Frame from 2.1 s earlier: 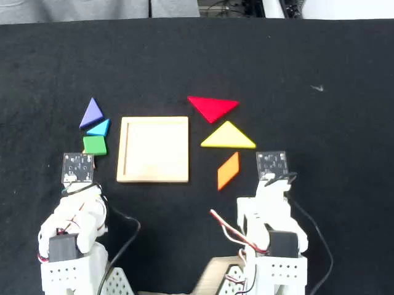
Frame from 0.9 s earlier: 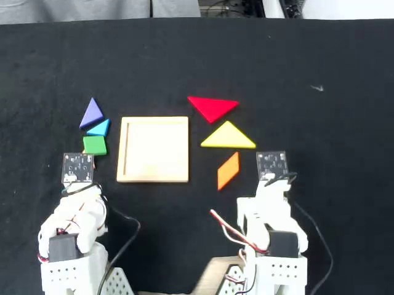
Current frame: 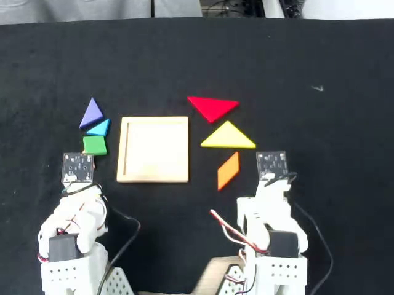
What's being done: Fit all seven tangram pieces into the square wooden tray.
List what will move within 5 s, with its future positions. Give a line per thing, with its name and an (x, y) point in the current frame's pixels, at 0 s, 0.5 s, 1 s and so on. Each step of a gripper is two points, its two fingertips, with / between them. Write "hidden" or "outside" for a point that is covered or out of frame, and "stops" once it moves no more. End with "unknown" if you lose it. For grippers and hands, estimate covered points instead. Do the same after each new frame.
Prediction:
left gripper: (83, 167)/(87, 167) (83, 167)/(87, 167) (83, 167)/(87, 167) (84, 164)/(89, 165) (89, 153)/(97, 153) (93, 146)/(106, 142) (93, 144)/(117, 139) (100, 146)/(130, 147) (102, 151)/(134, 152) stops
right gripper: (265, 166)/(271, 165) (265, 166)/(271, 165) (263, 166)/(268, 165) (262, 162)/(268, 161) (265, 161)/(270, 158) (251, 149)/(257, 142) (230, 132)/(237, 118) (229, 143)/(235, 119) (227, 147)/(233, 122) stops

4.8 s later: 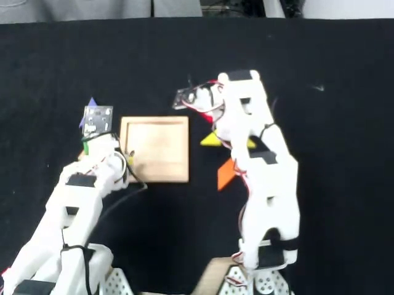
yellow large triangle: (228, 136) (230, 134) (233, 132) (181, 136) (161, 142) (153, 149) (154, 157) (153, 163) (153, 165) stops
left gripper: (102, 151)/(134, 152) (102, 151)/(134, 152) (102, 151)/(134, 151) (58, 161)/(84, 156) (49, 174)/(66, 169) (52, 187)/(61, 184) stops
right gripper: (226, 146)/(230, 122) (228, 143)/(233, 119) (231, 141)/(236, 117) (180, 144)/(184, 120) (160, 151)/(163, 126) (151, 159)/(154, 133) (153, 166)/(155, 140) (153, 171)/(154, 145) (153, 166)/(156, 143) (155, 154)/(158, 139) (157, 143)/(161, 135)

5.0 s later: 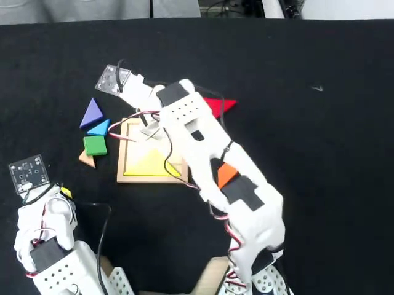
orange parallelogram: (228, 171) (228, 171) (228, 171) (228, 171) (228, 171) (228, 171) (228, 170) (215, 162) (208, 161) stops
right gripper: (157, 143)/(161, 135) (156, 149)/(161, 143) (159, 152)/(163, 146) (206, 116)/(212, 109) (237, 163)/(243, 156) (240, 176)/(246, 169) (235, 171)/(242, 165) (222, 161)/(229, 154) (213, 159)/(223, 151) (207, 160)/(224, 153) (200, 162)/(221, 156)

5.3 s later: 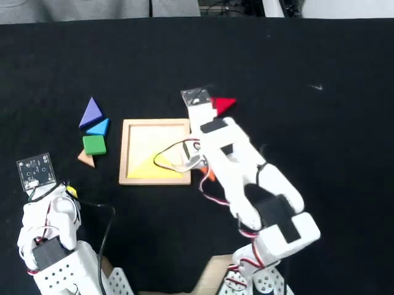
orange parallelogram: (207, 162) (211, 160) (199, 155) (187, 151) (176, 150) (174, 155) (174, 155) (174, 155) (174, 155) (175, 156) (177, 159)
right gripper: (195, 163)/(217, 158) (203, 160)/(219, 157) (190, 156)/(207, 153) (178, 153)/(195, 149) (168, 151)/(184, 148) (165, 153)/(182, 151) (164, 147)/(179, 143) (164, 138)/(174, 134) (166, 137)/(173, 133) (169, 139)/(176, 135) (171, 142)/(177, 138)

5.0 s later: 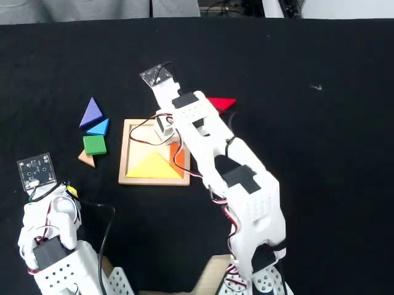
right gripper: (171, 142)/(177, 138) (169, 133)/(176, 130) (199, 123)/(205, 115) (213, 122)/(220, 105) (209, 124)/(216, 101) (207, 123)/(213, 101) (207, 121)/(214, 100) (208, 119)/(214, 99) (212, 117)/(216, 103) (213, 117)/(216, 107) (212, 114)/(215, 106)

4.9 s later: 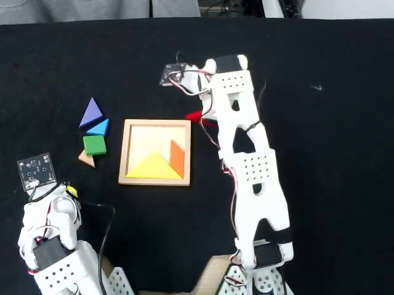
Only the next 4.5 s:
red large triangle: (211, 115) (212, 95) (193, 116) (155, 132) (137, 136) (135, 141) (133, 141) (135, 142) (140, 142) (143, 142)
right gripper: (212, 117)/(215, 110) (211, 99)/(215, 92) (190, 116)/(197, 114) (152, 131)/(160, 131) (135, 136)/(142, 136) (132, 141)/(140, 141) (131, 140)/(138, 140) (131, 140)/(142, 140) (134, 142)/(148, 141) (140, 134)/(153, 130)

